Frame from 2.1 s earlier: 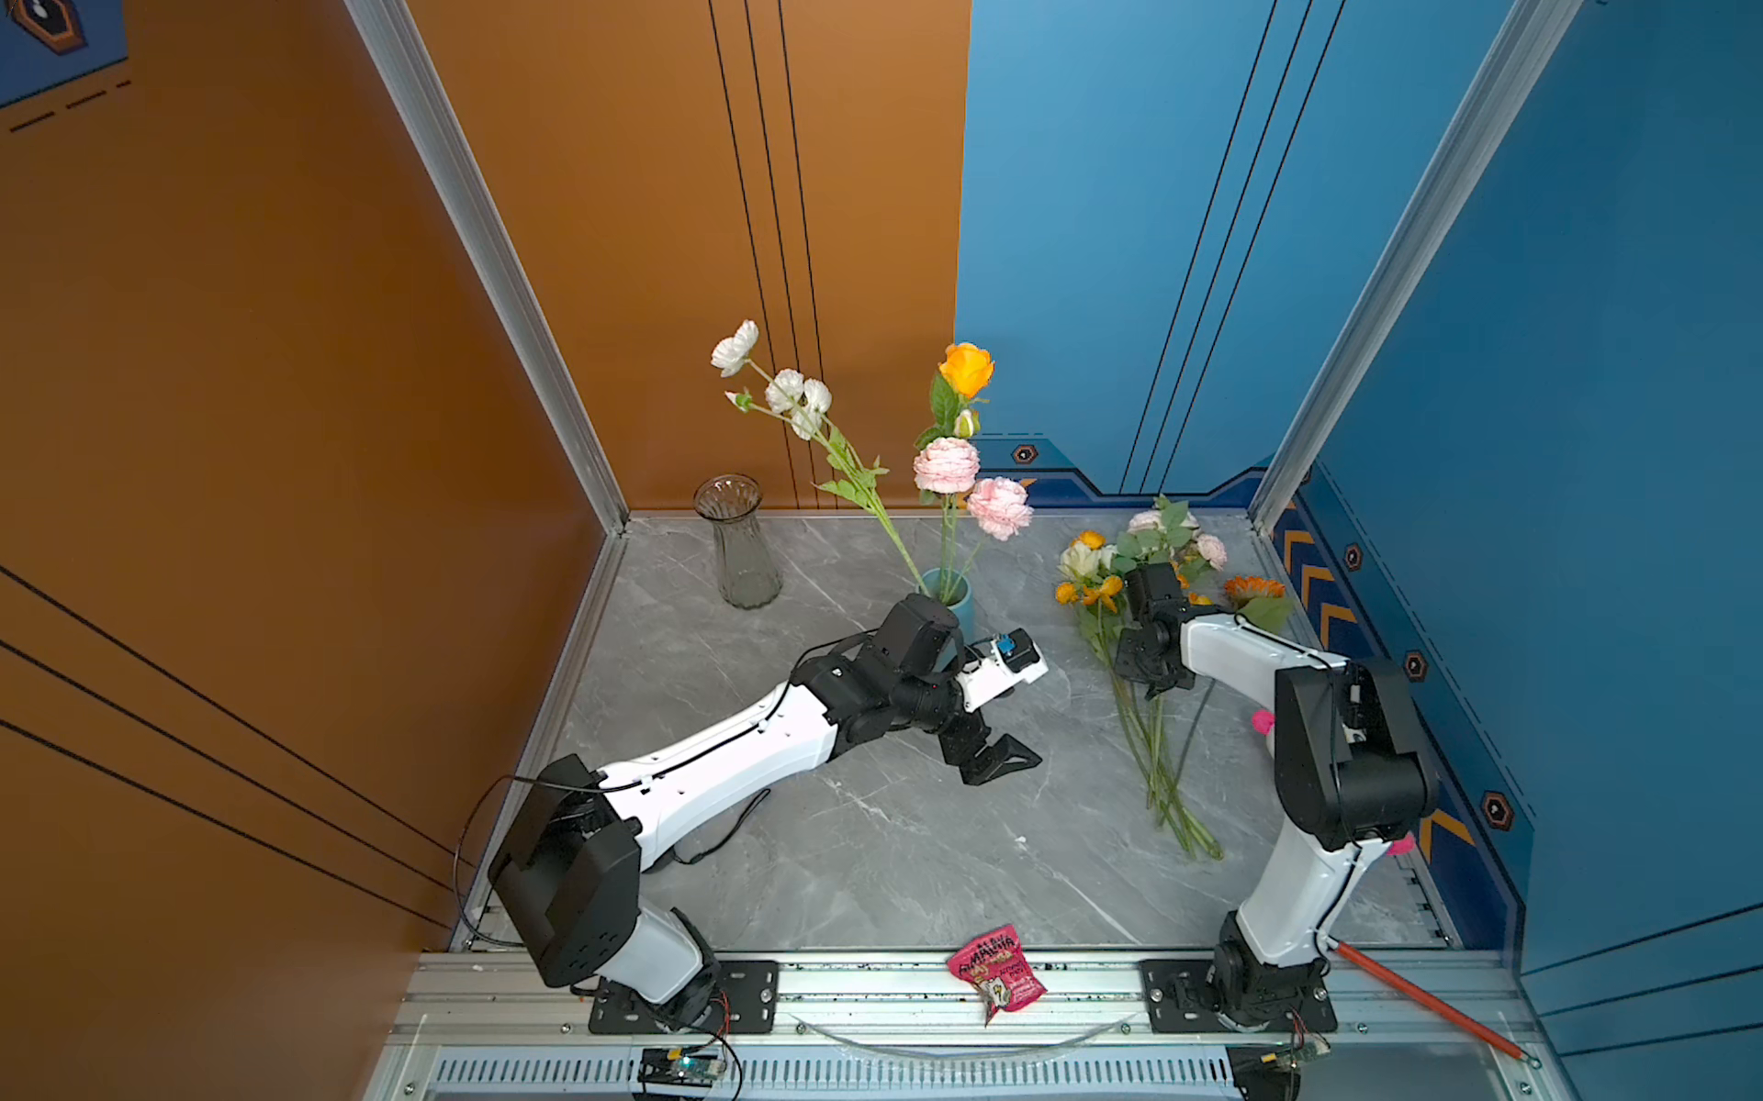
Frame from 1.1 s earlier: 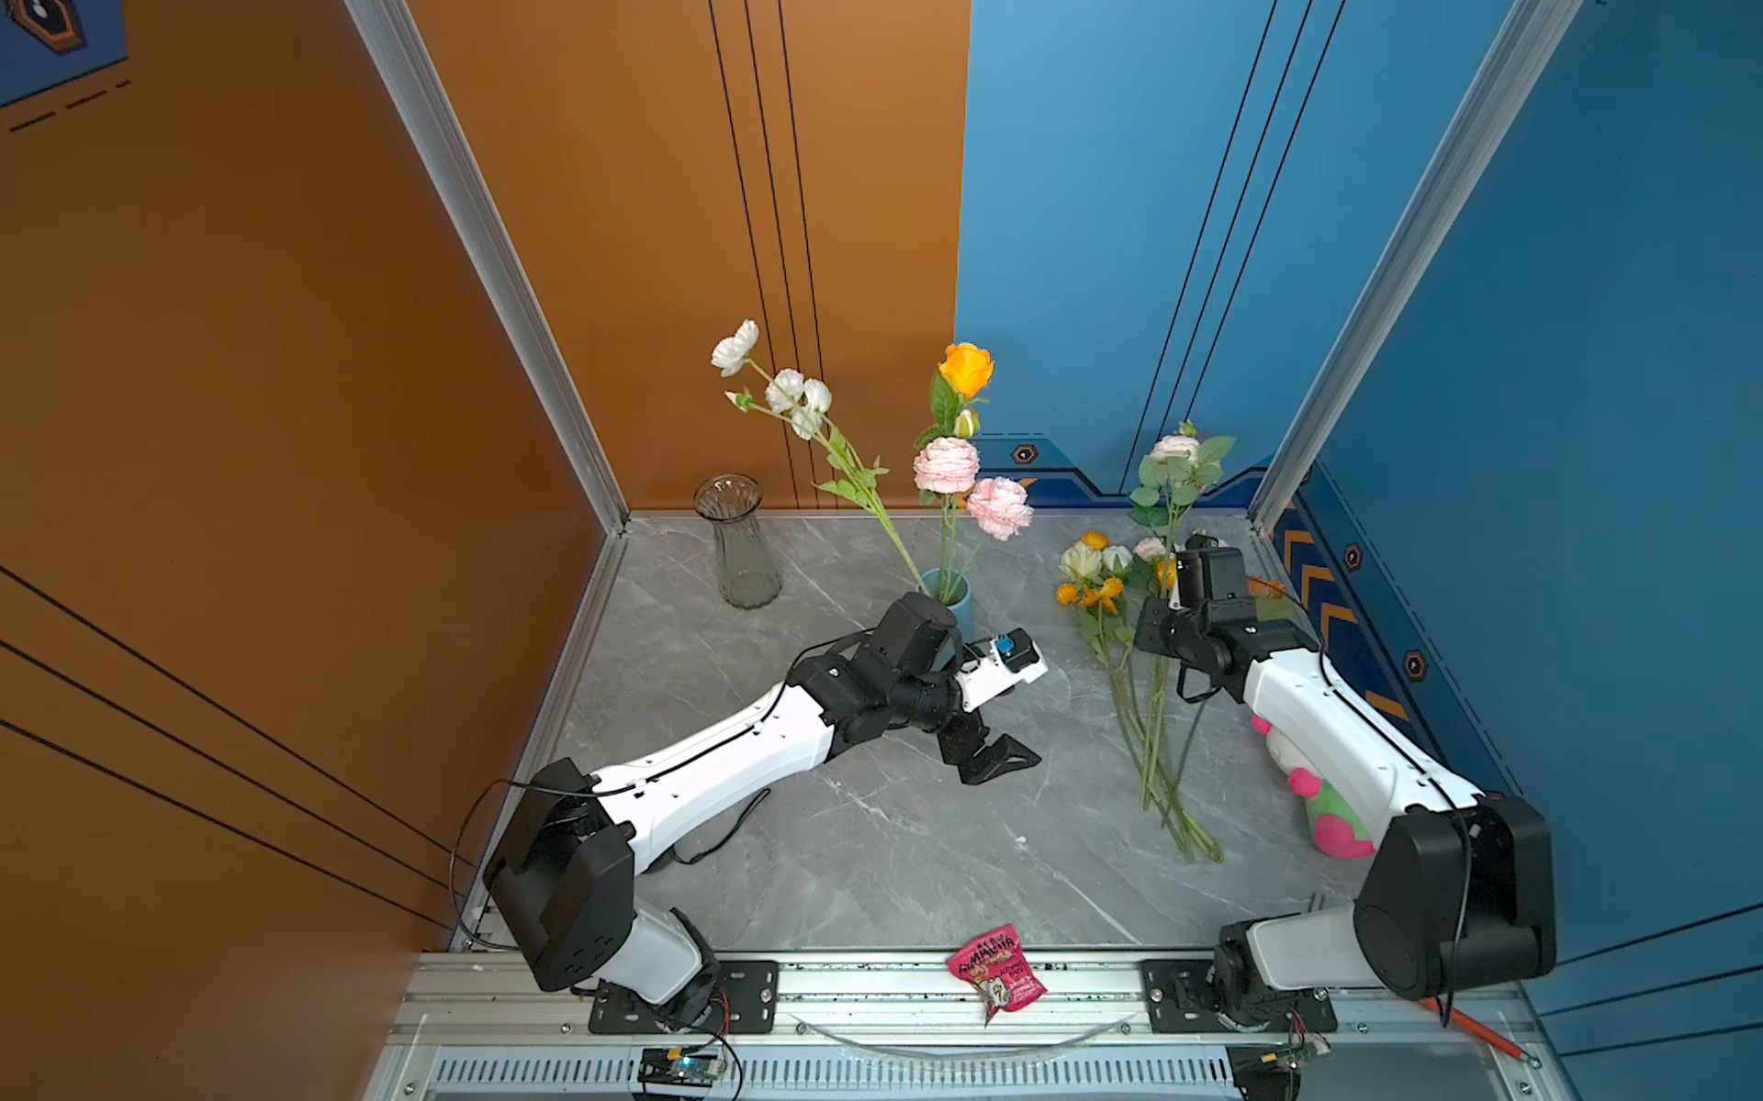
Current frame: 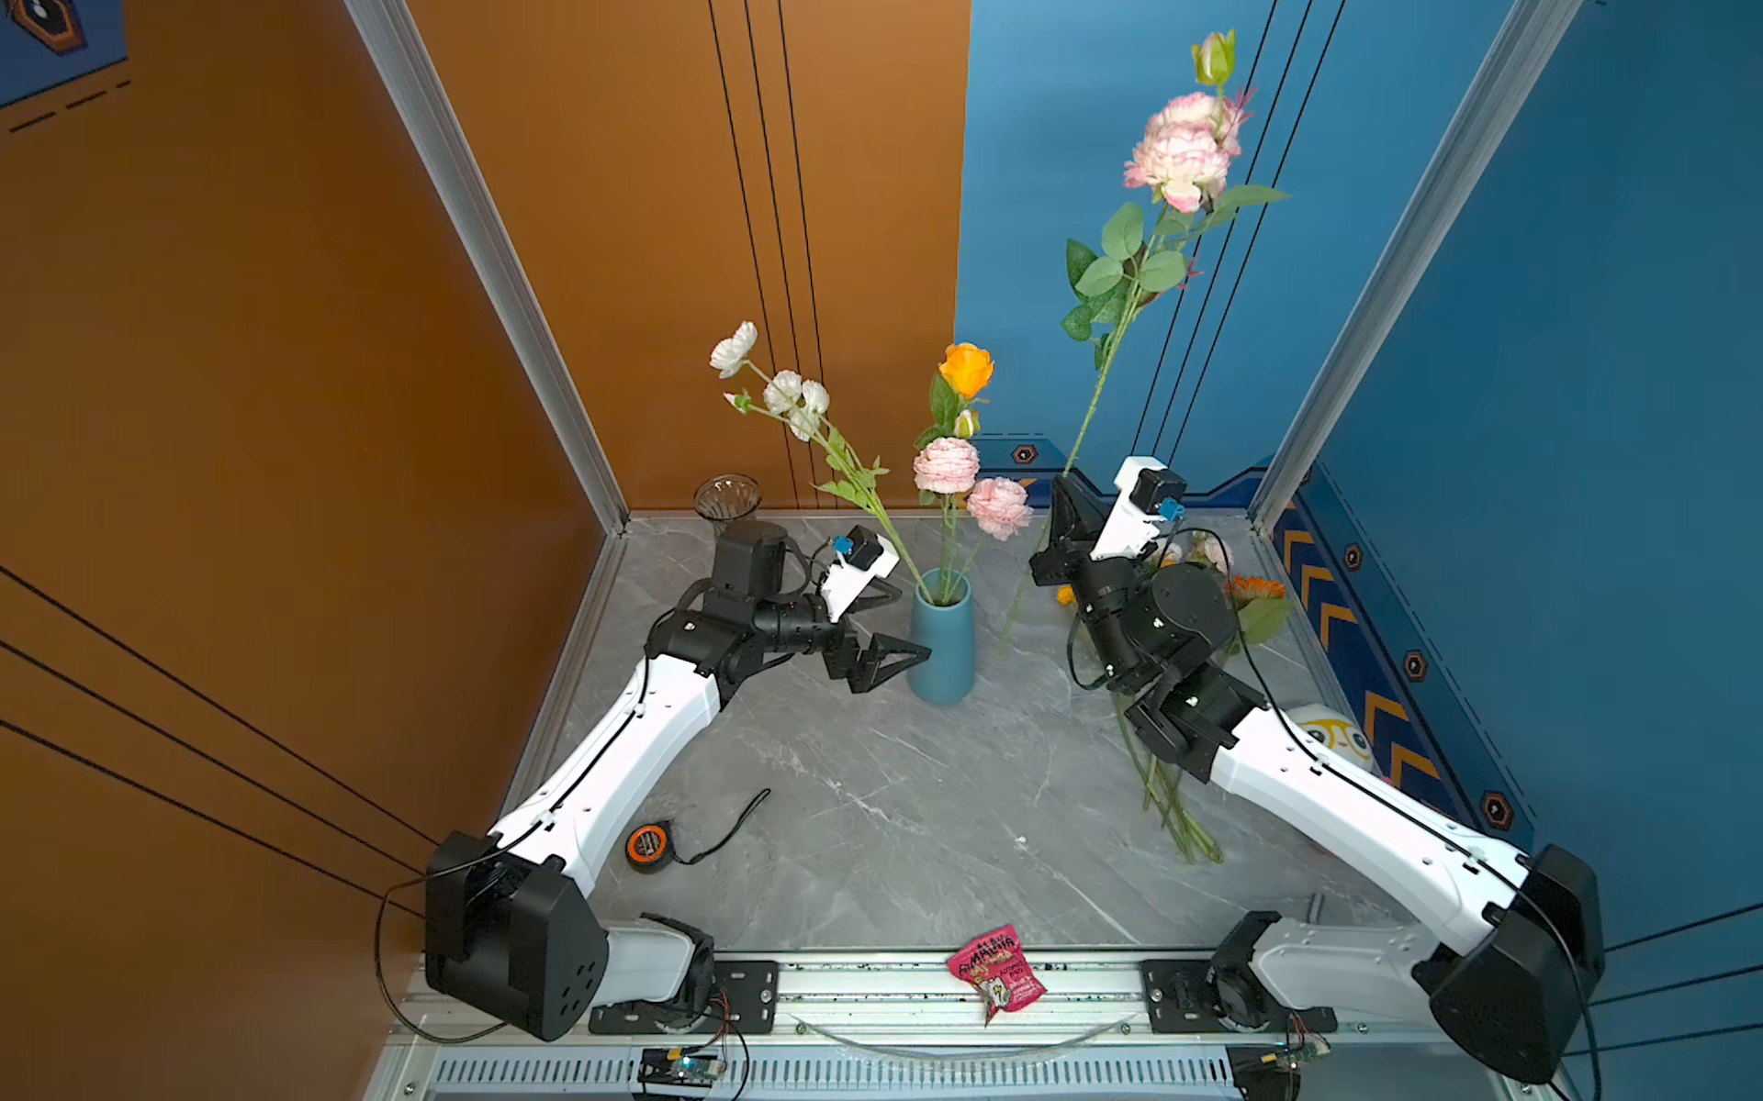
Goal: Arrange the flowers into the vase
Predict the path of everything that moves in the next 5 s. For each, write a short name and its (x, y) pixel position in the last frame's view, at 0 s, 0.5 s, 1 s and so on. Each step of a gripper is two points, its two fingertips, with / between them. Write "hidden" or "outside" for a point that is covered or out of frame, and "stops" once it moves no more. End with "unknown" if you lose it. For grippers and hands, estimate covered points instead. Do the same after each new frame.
pink peony stem with bud: (1138, 261) (1149, 234) (1118, 308) (1043, 343) (1017, 374) (1039, 457) (1066, 465) (1055, 438) stops
robot's left gripper: (900, 597)/(927, 653) (896, 593)/(923, 647) (897, 591)/(924, 645) (896, 591)/(922, 644) (895, 591)/(921, 644) (895, 591)/(921, 642) (896, 591)/(921, 642) (900, 589)/(926, 640) (993, 647)/(1019, 718) (1028, 728)/(1042, 805) (1027, 732)/(1039, 809)
robot's right gripper: (1058, 480)/(1062, 480) (1009, 450)/(1012, 450) (996, 492)/(1000, 492) (964, 532)/(967, 532) (958, 554)/(962, 554) (950, 564)/(966, 563) (934, 582)/(997, 577) (981, 594)/(1057, 593) (1172, 627)/(1220, 646) (1174, 690)/(1197, 700) (1153, 687)/(1168, 694)

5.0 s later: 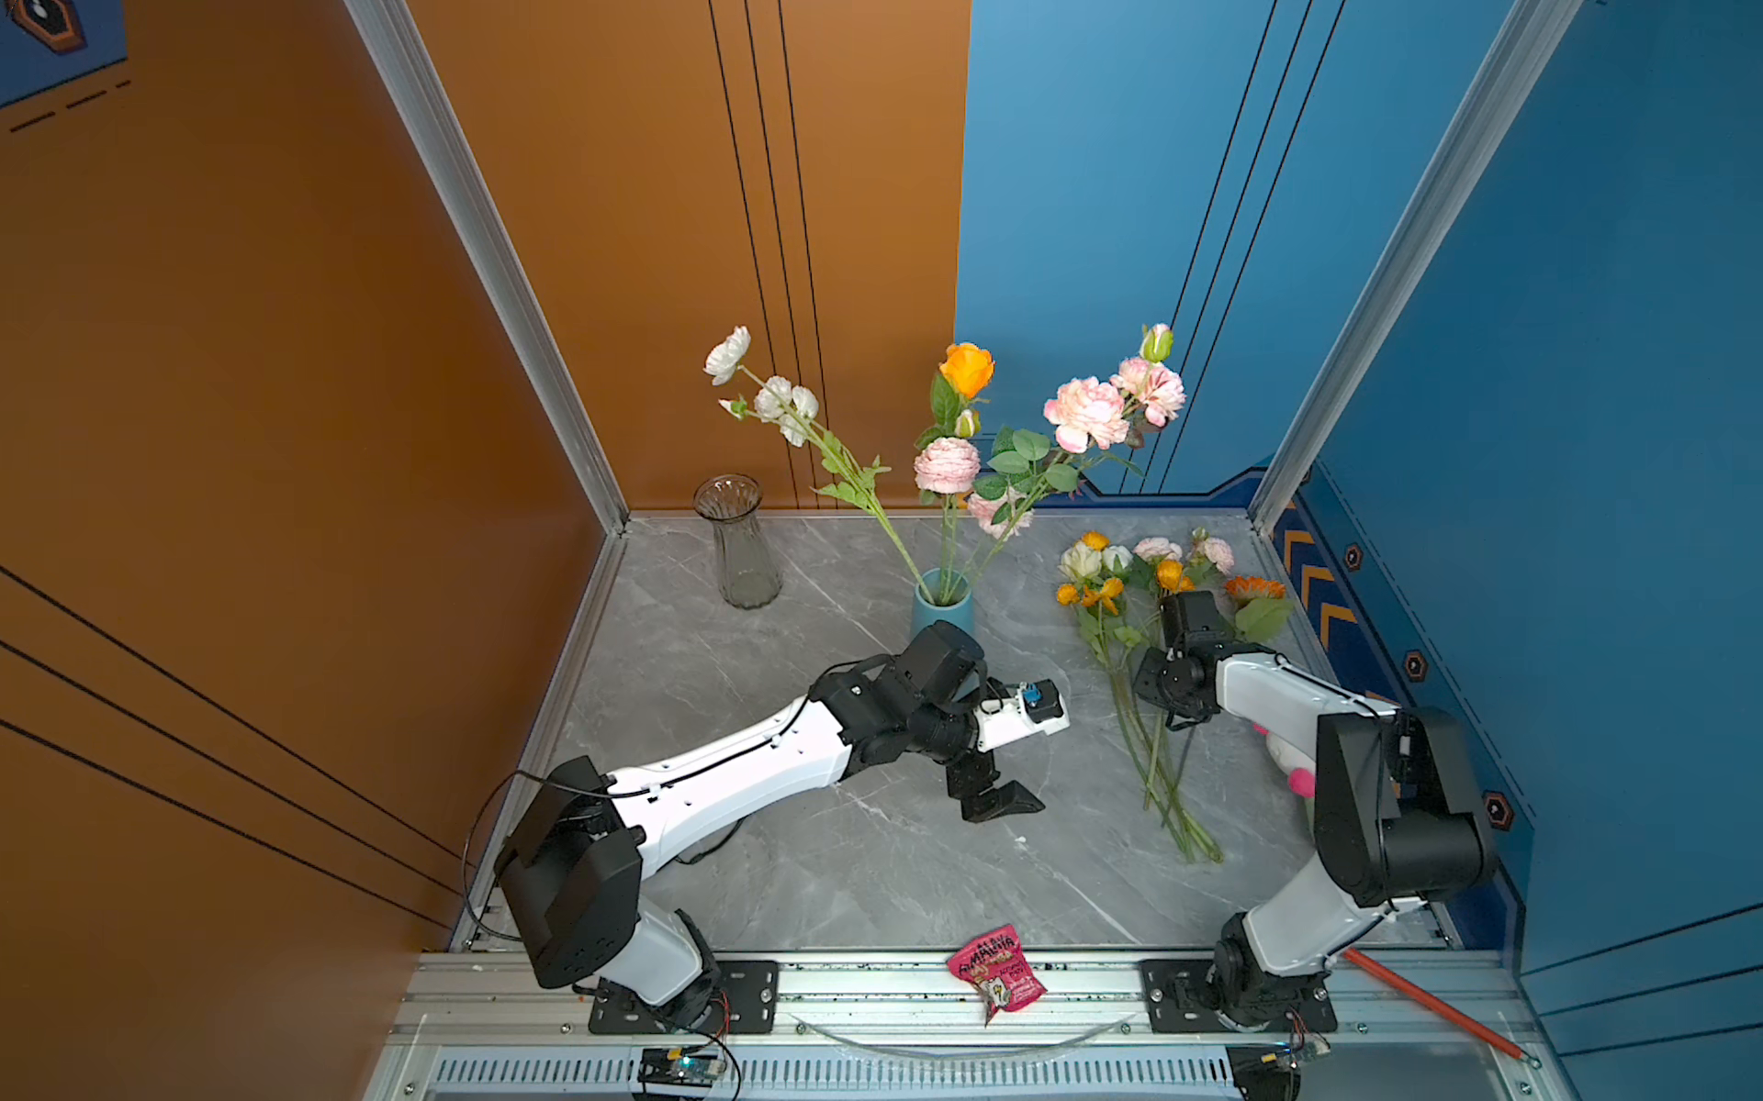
orange poppy stem: (1140, 633) (1140, 633) (1144, 626) (1166, 573) (1198, 490) (1227, 425) (1246, 397) (1100, 362) (911, 363) (856, 385) (859, 404)
robot's left gripper: (1027, 732)/(1039, 809) (1026, 735)/(1039, 812) (1029, 736)/(1042, 813) (1027, 736)/(1039, 814) (988, 677)/(1005, 755) (890, 580)/(919, 646) (881, 566)/(910, 630) (875, 563)/(903, 627) (870, 562)/(897, 626) (858, 558)/(886, 620) (858, 561)/(884, 620)
robot's right gripper: (1153, 687)/(1168, 694) (1154, 692)/(1165, 697) (1155, 690)/(1161, 692) (1173, 672)/(1179, 674) (1207, 641)/(1213, 643) (1165, 569)/(1173, 570) (1203, 549)/(1211, 550) (1158, 551)/(1166, 550) (964, 515)/(971, 512) (941, 498)/(948, 496) (925, 518)/(932, 515)

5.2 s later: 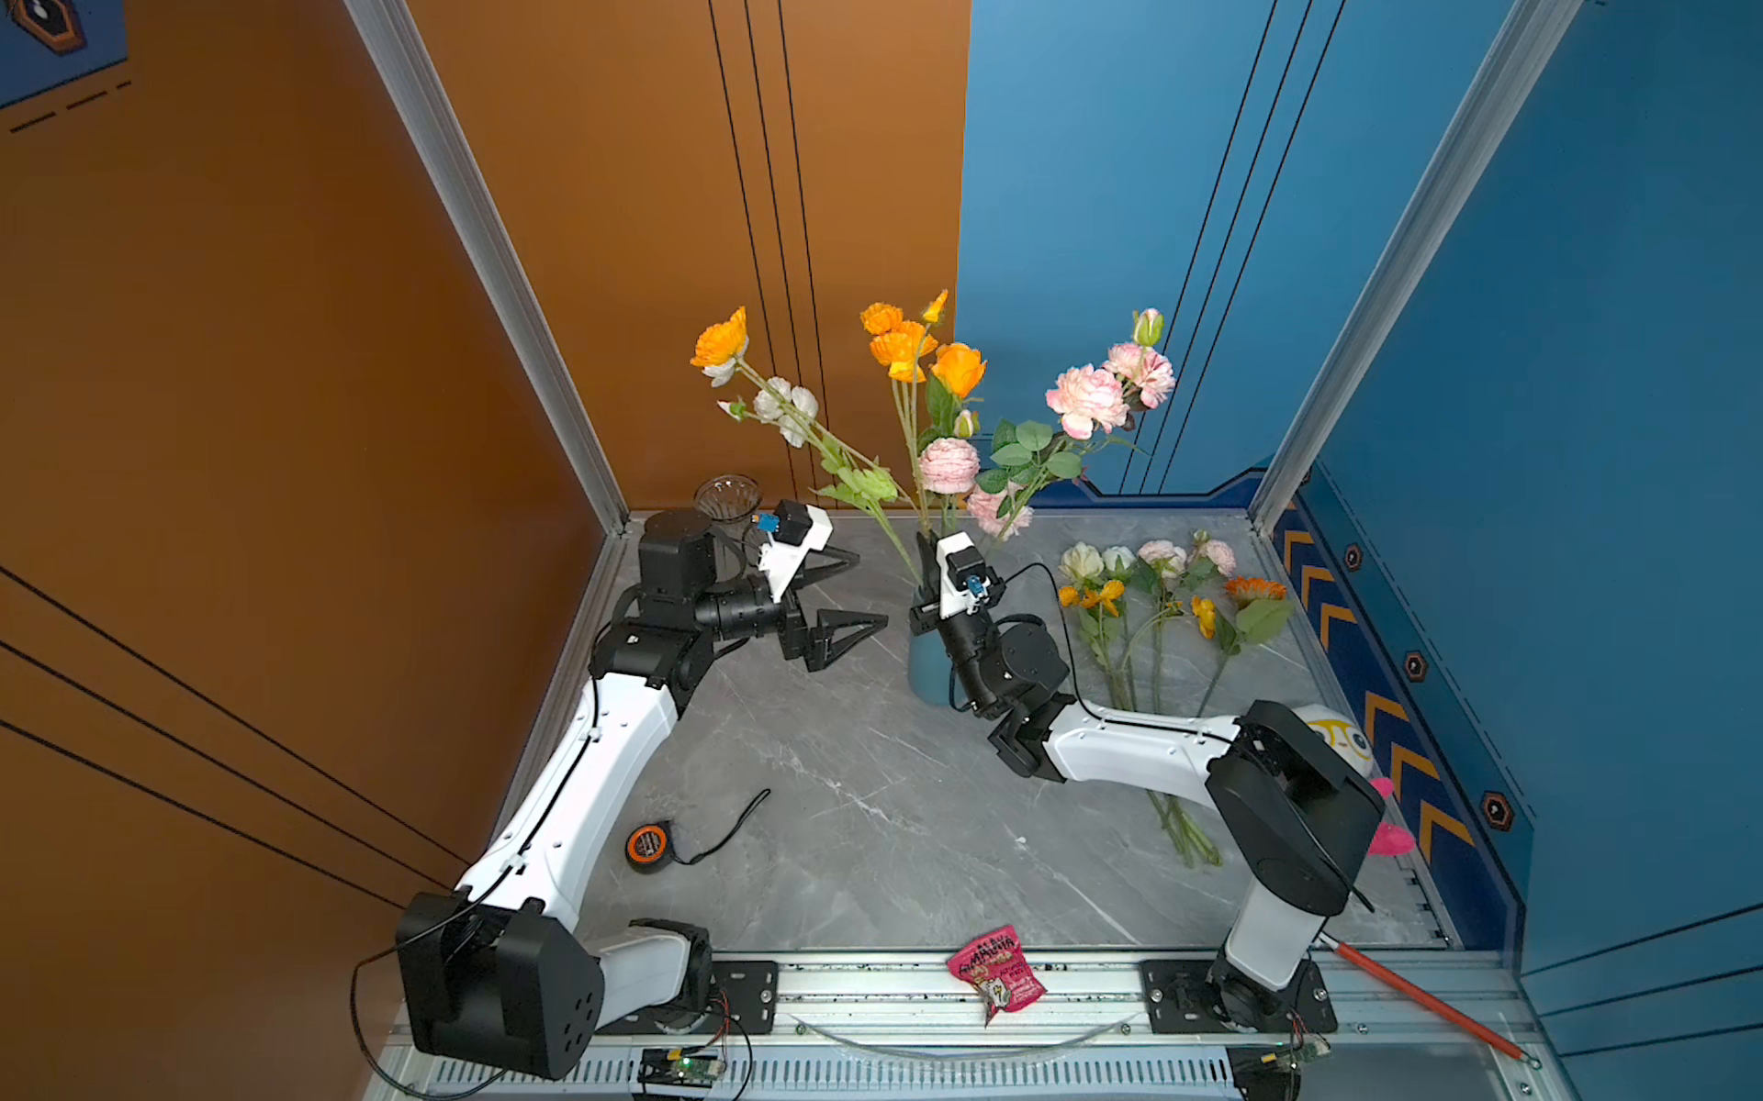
orange poppy stem: (859, 410) (868, 452) (869, 500) (870, 524) (869, 524) (865, 526) (871, 514) (877, 497) stops
robot's left gripper: (857, 561)/(884, 619) (857, 562)/(884, 619) (860, 564)/(885, 619) (866, 566)/(891, 623) (863, 593)/(908, 643) (842, 649)/(891, 692) (886, 638)/(936, 678) (916, 587)/(967, 623) (933, 579)/(977, 608) stops
robot's right gripper: (922, 533)/(928, 531) (932, 569)/(938, 567) (927, 582)/(952, 575) (930, 611)/(988, 595) (997, 614)/(1084, 599) (990, 697)/(1063, 662) (971, 746)/(1033, 705) (992, 747)/(1055, 708) (997, 748)/(1060, 710) (999, 752)/(1061, 714) (1010, 753)/(1073, 719)

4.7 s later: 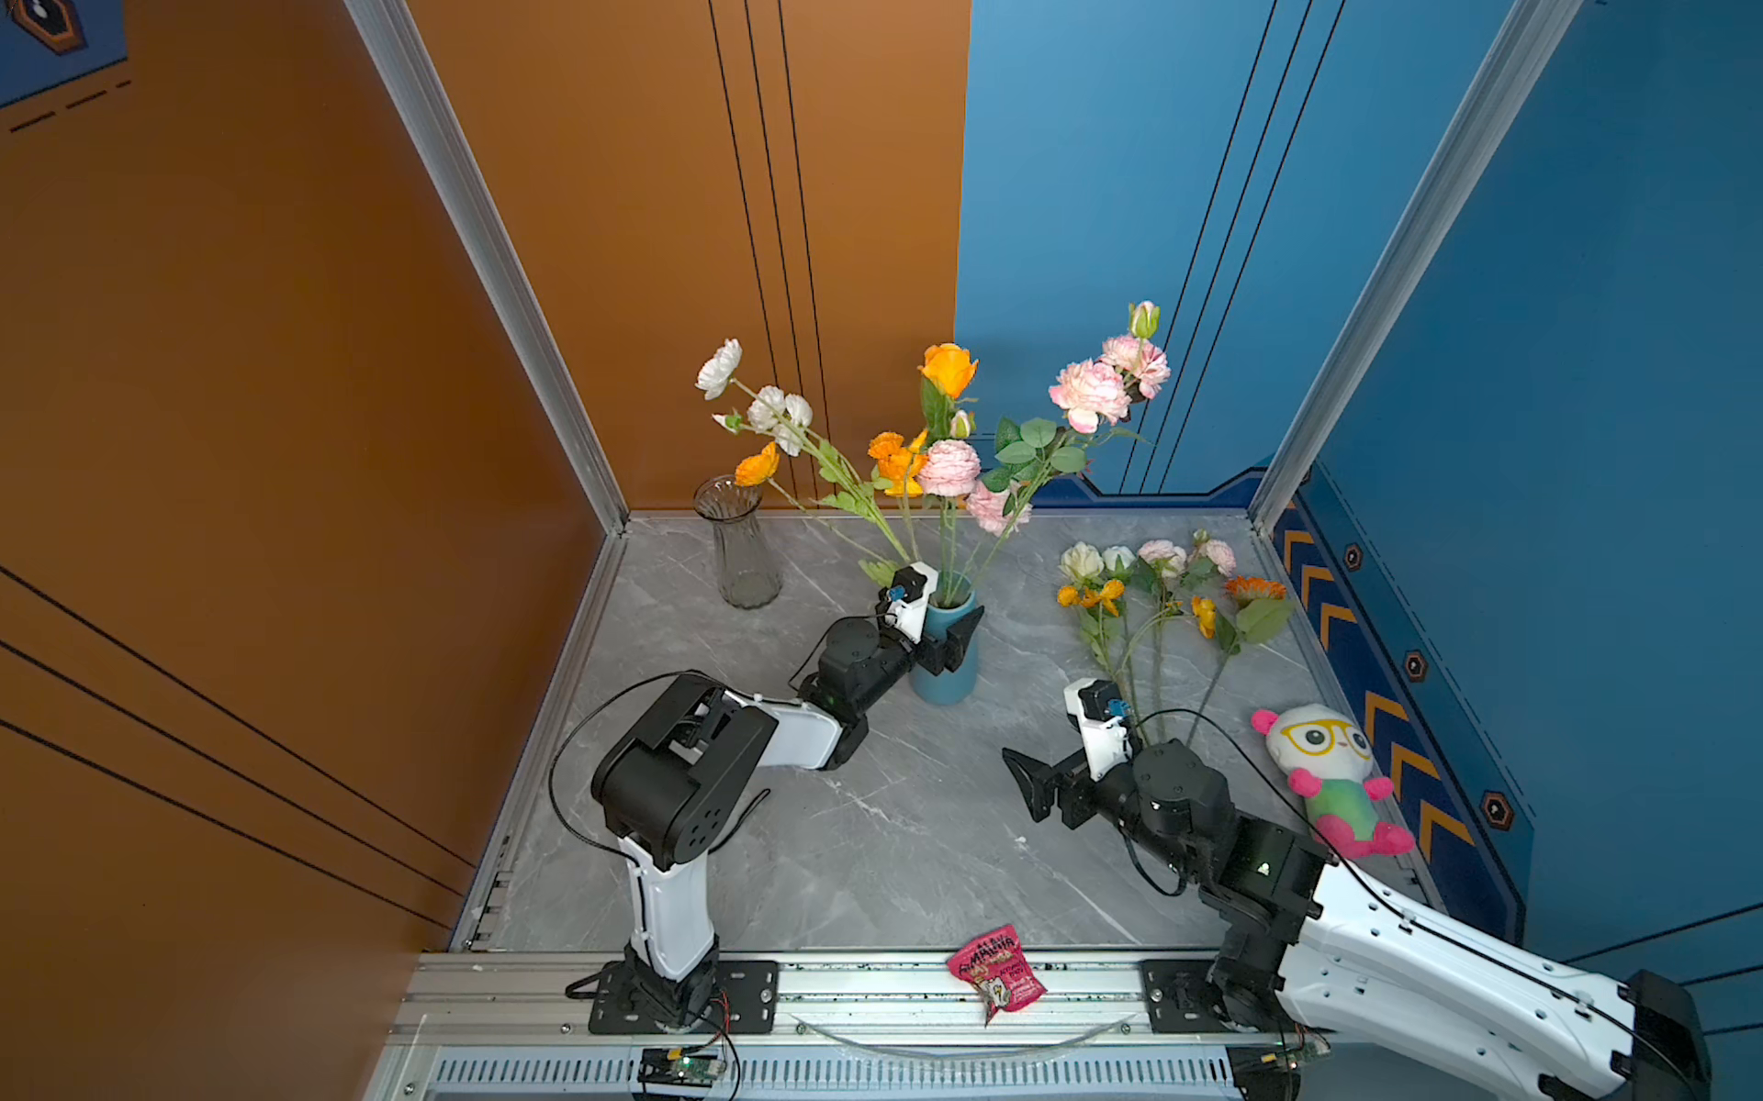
pink peony stem with bud: (1072, 427) (1077, 427) (1091, 413) (1124, 355) (1117, 333) (1083, 321) (1065, 317) (1058, 318) (1055, 319) stops
orange poppy stem: (873, 498) (877, 494) (890, 478) (904, 422) (897, 401) (890, 398) (887, 396) (887, 400) (885, 402) (874, 417) (871, 413)
teal vase with flowers: (945, 639) (943, 641) (947, 631) (962, 581) (965, 548) (955, 536) stops
robot's left gripper: (937, 579)/(982, 609) (936, 579)/(981, 610) (939, 572)/(984, 604) (953, 518)/(1002, 552) (954, 480)/(1001, 508) (941, 467)/(987, 489) (943, 466)/(988, 487) (939, 473)/(984, 491) (937, 472)/(983, 491) (931, 479)/(977, 497) (921, 476)/(975, 496)
robot's right gripper: (1005, 753)/(1067, 716) (1011, 752)/(1074, 719) (1013, 721)/(1077, 692) (1026, 700)/(1090, 678) (1032, 642)/(1095, 628) (1014, 633)/(1074, 618) stops

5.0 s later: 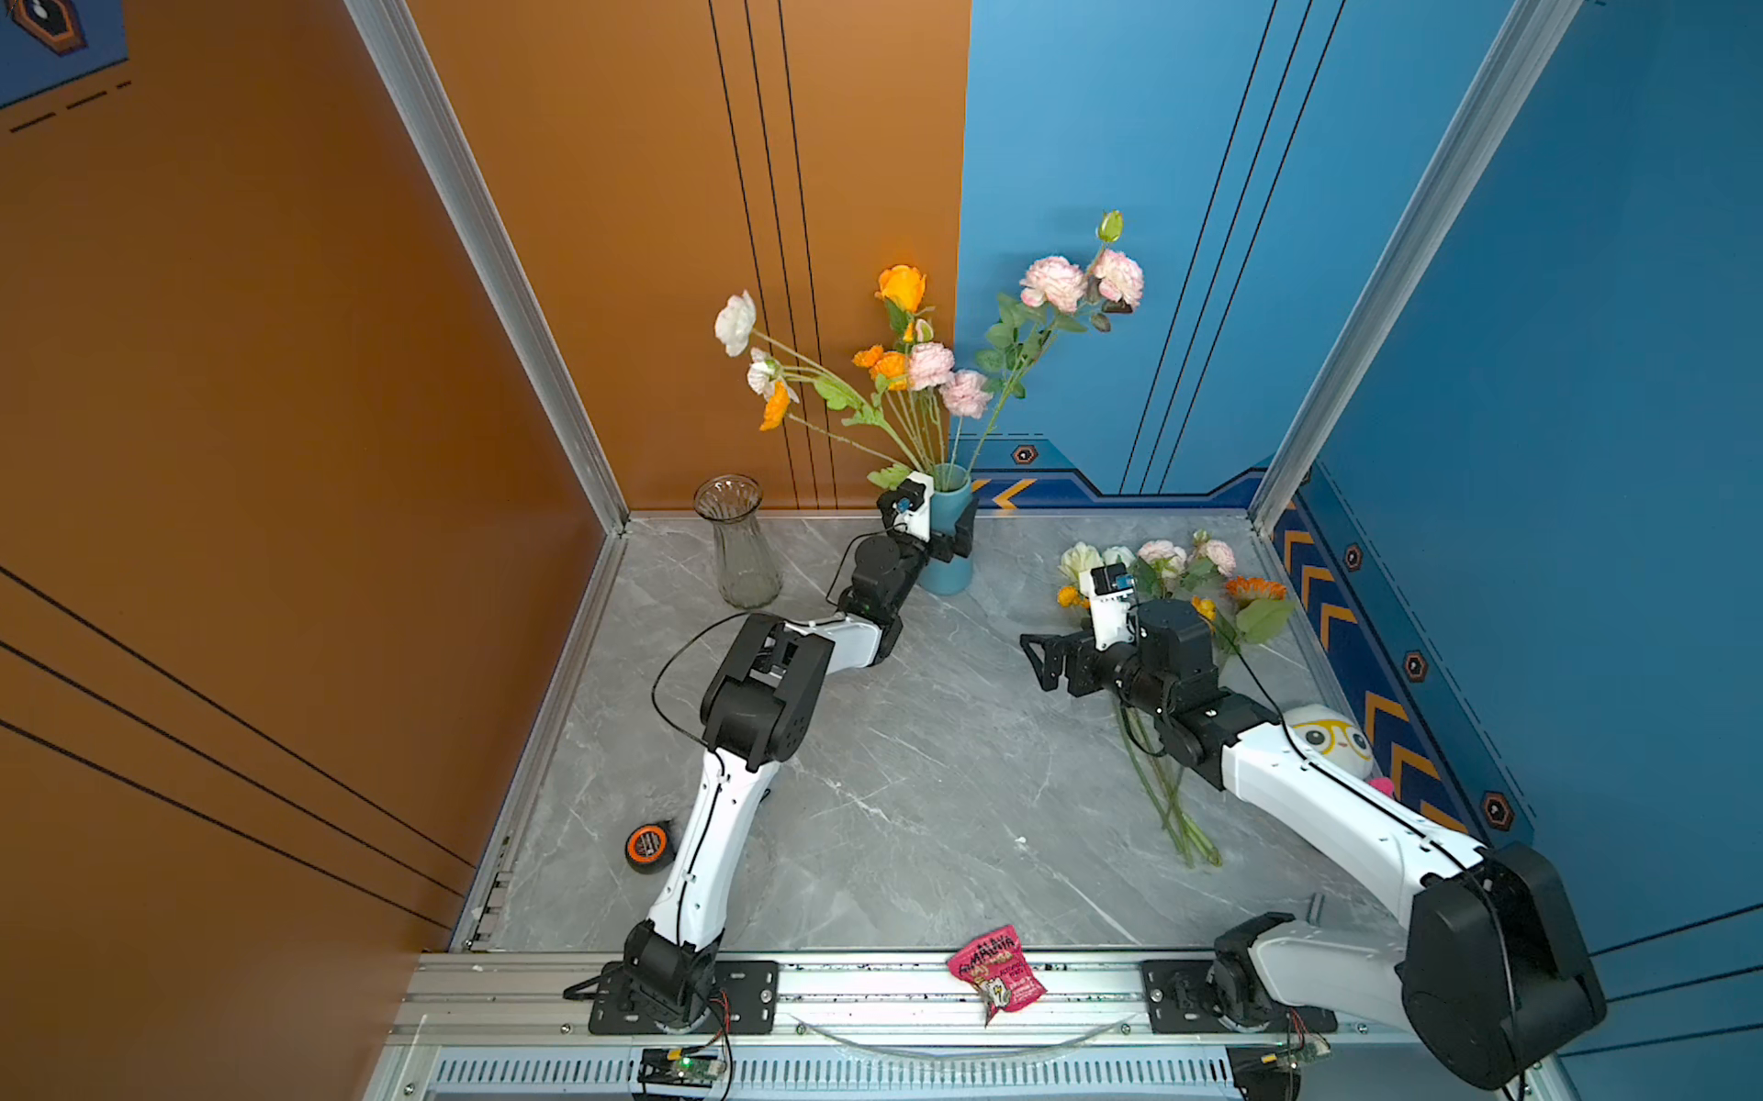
clear glass vase: (738, 542) (738, 542) (738, 542) (738, 542) (738, 542) (738, 542) (738, 542) (740, 542) (753, 552) (816, 573) (901, 628)
robot's left gripper: (920, 475)/(976, 495) (918, 481)/(974, 502) (898, 534)/(955, 553) (858, 627)/(920, 654) (721, 621)/(792, 628) (695, 558)/(762, 558) (709, 531)/(771, 532) (718, 521)/(761, 521) (721, 528)/(763, 528) (807, 537)/(850, 547) (940, 623)/(978, 651)
robot's right gripper: (1023, 639)/(1081, 624) (1025, 649)/(1082, 634) (1043, 658)/(1103, 648) (1048, 705)/(1112, 695) (960, 700)/(1023, 675) (907, 701)/(965, 671) (883, 714)/(934, 681) (882, 717)/(933, 685) (882, 718)/(932, 685) (924, 725)/(977, 691) (1044, 749)/(1105, 738)

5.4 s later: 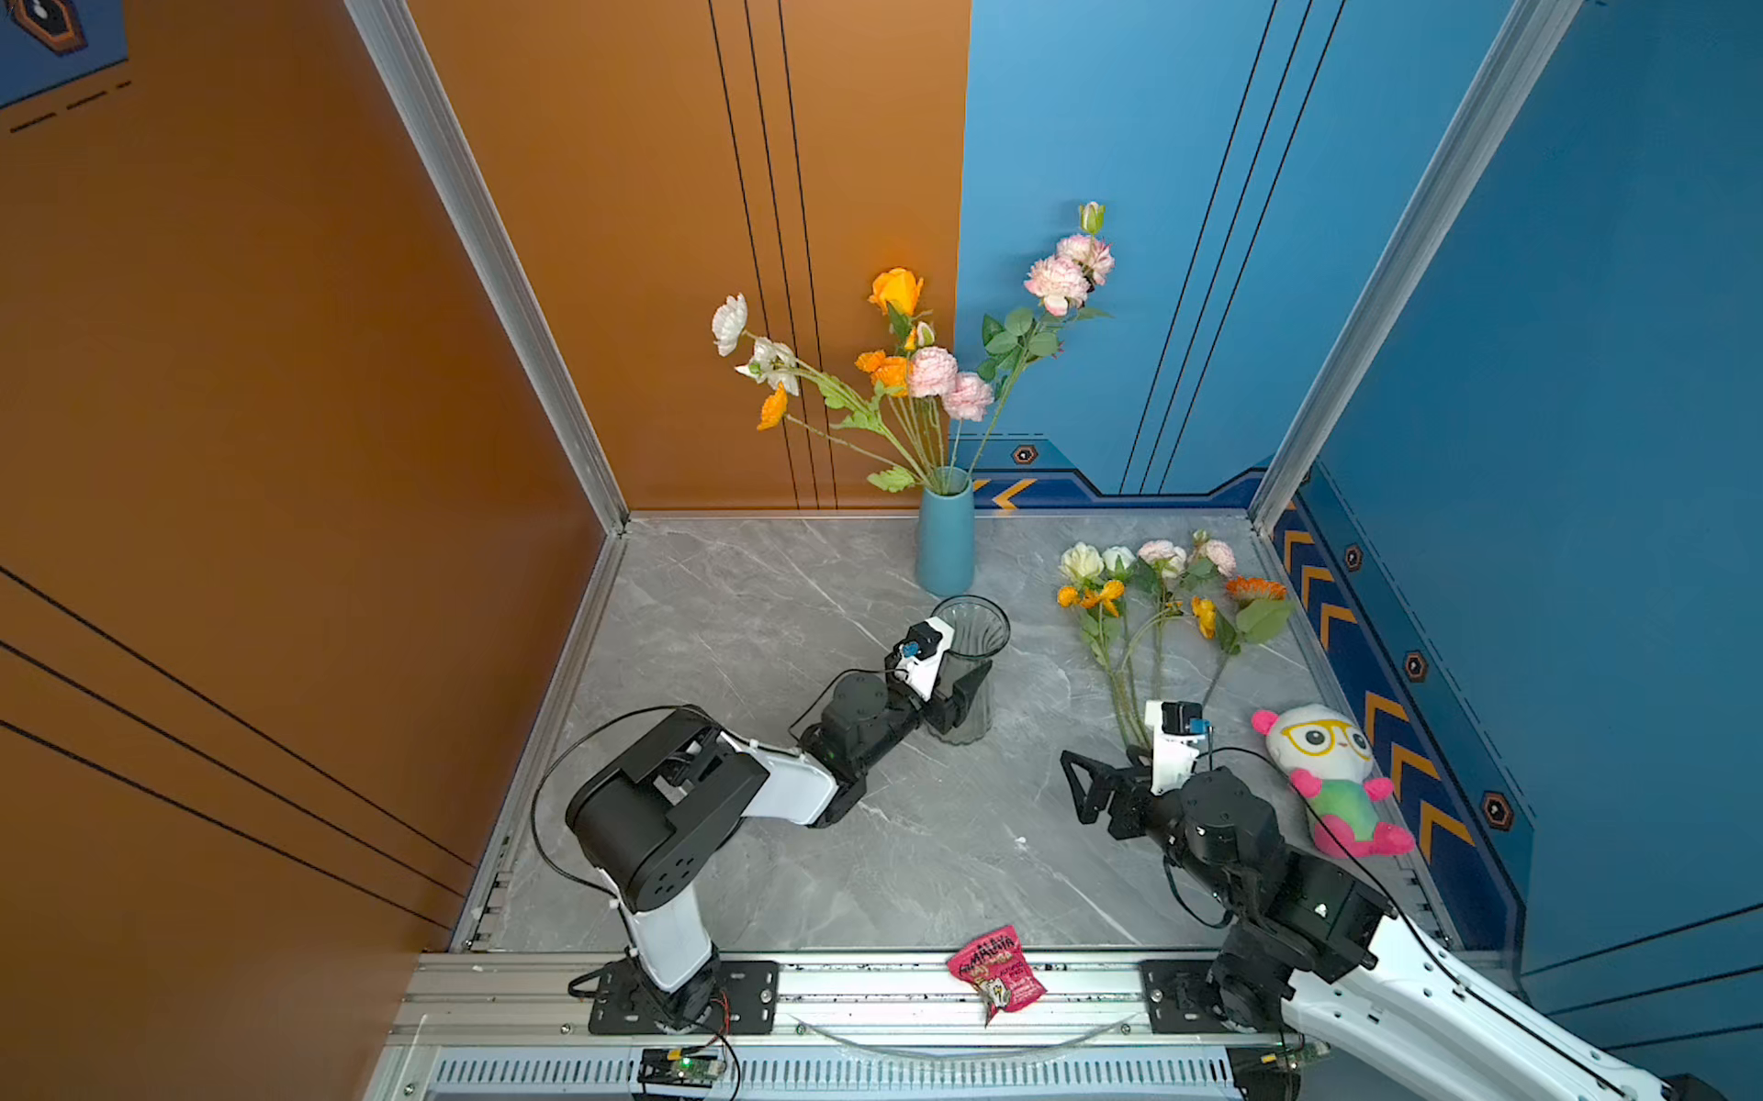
orange gerbera stem: (1237, 641) (1237, 641) (1237, 641) (1237, 641) (1237, 641) (1237, 641) (1237, 641) (1235, 644) (1236, 639) (1219, 587) (1182, 490)
robot's left gripper: (953, 634)/(990, 663) (958, 644)/(996, 676) (943, 659)/(994, 707) (909, 707)/(966, 760) (968, 645)/(1011, 728) (1007, 644)/(1033, 719) (1020, 655)/(1045, 735) (1021, 657)/(1045, 736) (1022, 658)/(1046, 737) (1002, 637)/(1030, 717) (947, 628)/(978, 701)
robot's right gripper: (1063, 757)/(1125, 752) (1065, 756)/(1128, 752) (1064, 757)/(1127, 752) (1104, 722)/(1169, 743) (1172, 719)/(1220, 753) (1201, 677)/(1230, 692) (1200, 679)/(1222, 690) (1213, 680)/(1226, 687) (1215, 683)/(1217, 684) (1226, 646)/(1229, 648) (1150, 533)/(1154, 534)

